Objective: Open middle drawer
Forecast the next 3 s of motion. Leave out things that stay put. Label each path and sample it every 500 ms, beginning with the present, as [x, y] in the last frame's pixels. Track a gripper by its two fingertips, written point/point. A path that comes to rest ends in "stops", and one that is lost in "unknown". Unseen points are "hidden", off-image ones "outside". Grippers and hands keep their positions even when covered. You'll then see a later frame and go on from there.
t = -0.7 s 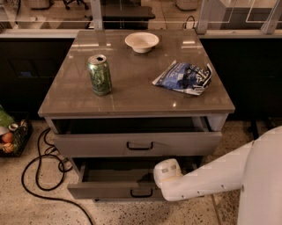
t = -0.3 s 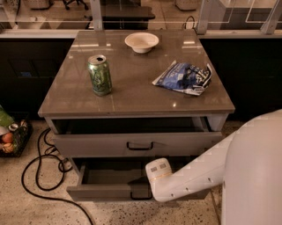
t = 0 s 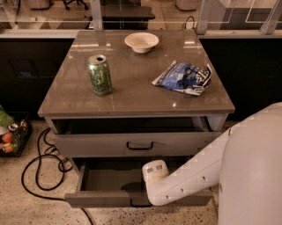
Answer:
gray drawer with black handle: [138, 182] [138, 187] [138, 191] [138, 195] [138, 198] stops
robot gripper: [152, 193]/[160, 193] [156, 202]/[164, 202] [160, 210]/[168, 210] [164, 218]/[171, 218] [164, 222]/[171, 222] [163, 223]/[170, 223] outside

